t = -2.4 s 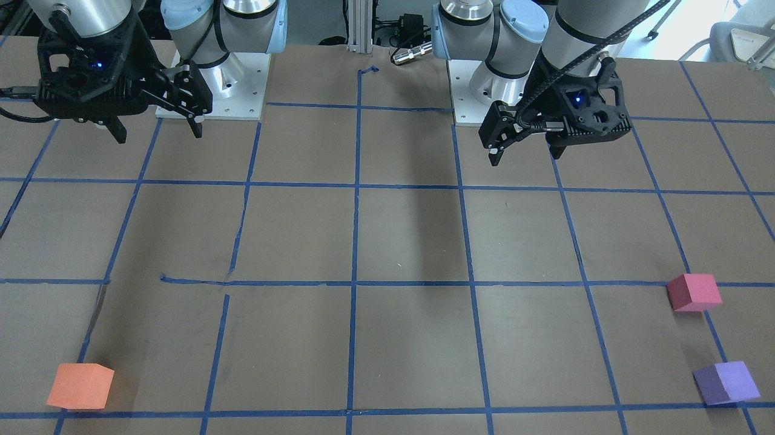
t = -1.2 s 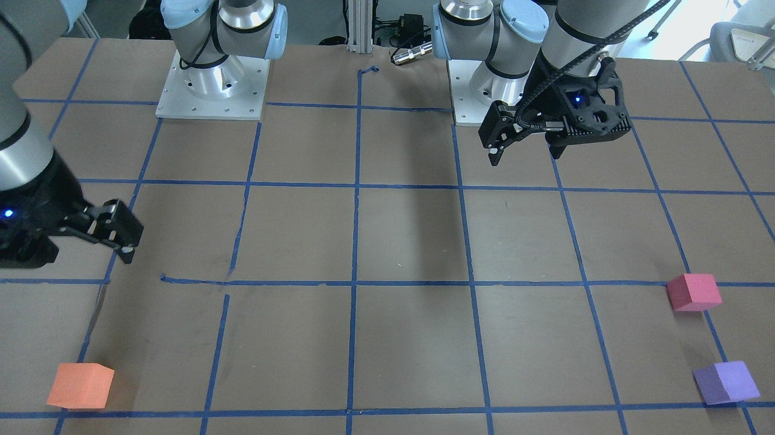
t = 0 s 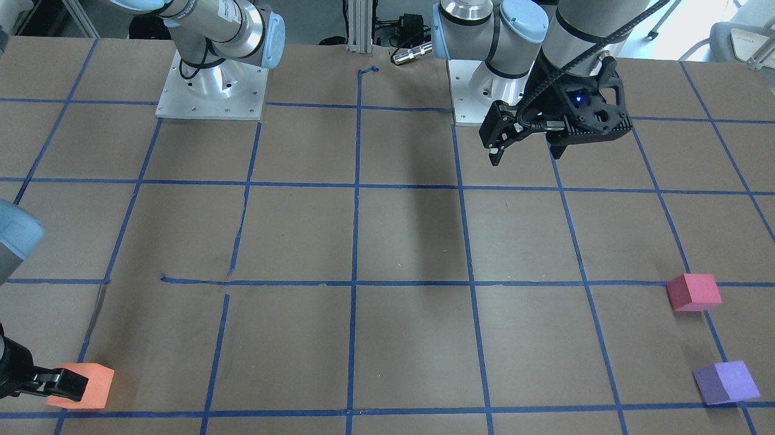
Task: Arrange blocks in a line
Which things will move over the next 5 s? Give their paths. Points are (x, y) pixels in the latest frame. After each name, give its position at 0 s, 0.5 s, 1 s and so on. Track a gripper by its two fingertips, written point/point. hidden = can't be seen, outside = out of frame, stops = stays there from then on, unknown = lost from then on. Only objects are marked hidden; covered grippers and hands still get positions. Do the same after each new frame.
orange block: (81, 387) (81, 387) (118, 382) (177, 373) (239, 364) (319, 350) (347, 348) (366, 348) stops
robot's right gripper: (77, 395)/(21, 391) (101, 393)/(49, 390) (101, 393)/(67, 391) (134, 392)/(99, 393) (252, 367)/(218, 372) (332, 346)/(301, 348) (368, 342)/(338, 342) (382, 350)/(353, 352) (383, 352)/(354, 354) (384, 352)/(355, 354) (389, 353)/(340, 356)

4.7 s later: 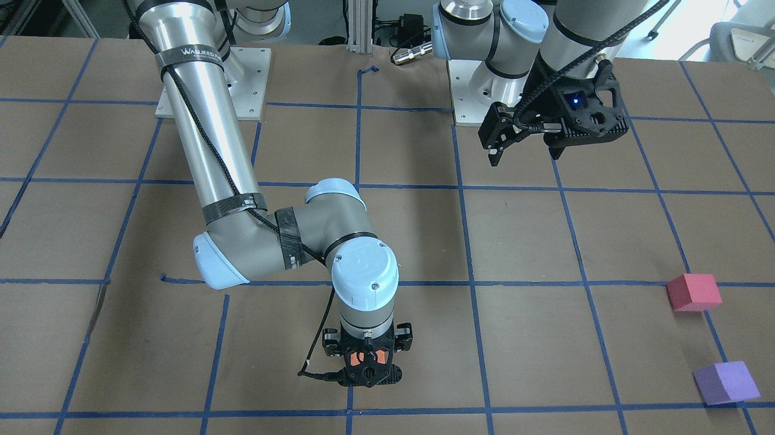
orange block: (368, 353) (368, 353) (368, 353) (368, 353) (368, 353) (368, 353) (368, 353) (369, 353) (370, 353) (371, 353) (419, 348)
robot's left gripper: (549, 156)/(494, 163) (548, 157)/(493, 164) (547, 170)/(493, 177) (544, 212)/(491, 218) (495, 277)/(442, 280) (435, 328)/(383, 327) (402, 352)/(353, 350) (397, 358)/(350, 355) (392, 357)/(349, 354) (386, 357)/(354, 355) (402, 358)/(373, 357)
robot's right gripper: (386, 352)/(353, 354) (379, 353)/(327, 356) (263, 302)/(200, 306) (207, 185)/(139, 186) (203, 150)/(133, 151) (204, 147)/(135, 148) (202, 142)/(133, 142) stops

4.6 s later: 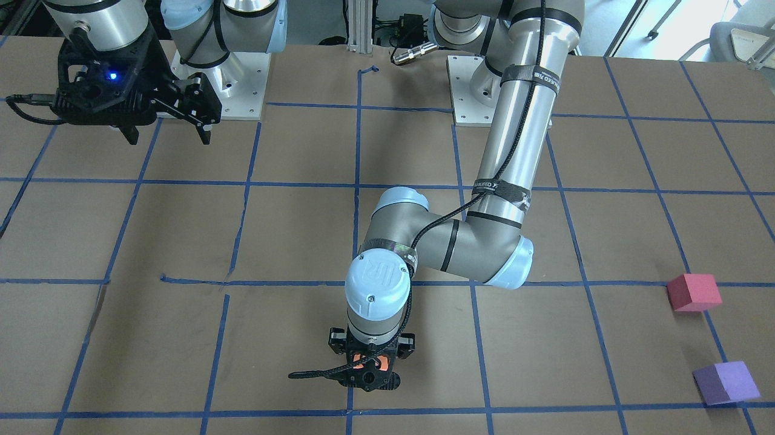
orange block: (371, 353) (427, 347) (503, 341) (619, 333) (699, 328) (726, 328) (726, 329) (716, 332) (706, 334) (706, 337) (710, 340)
robot's left gripper: (385, 357)/(355, 355) (409, 358)/(380, 357) (512, 354)/(481, 357) (624, 344)/(595, 347) (722, 317)/(693, 320) (733, 323)/(707, 324) (734, 335)/(709, 336) (724, 334)/(699, 335) (708, 336)/(684, 337) (710, 340)/(686, 340) (713, 343)/(688, 343)

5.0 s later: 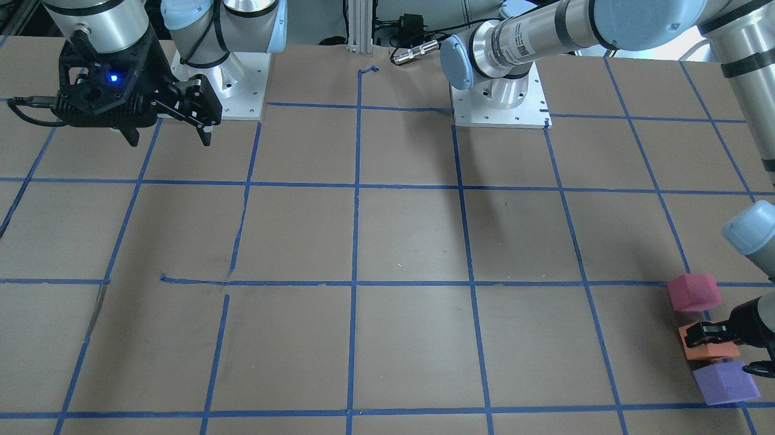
robot's left gripper: (713, 343)/(688, 343) (713, 343)/(689, 343) (714, 343)/(689, 342) (714, 343)/(689, 342) (714, 343)/(689, 343) (728, 340)/(686, 339) (742, 326)/(695, 323) (758, 237)/(703, 233) (725, 161)/(664, 158) (619, 149)/(558, 145) (565, 172)/(504, 170)

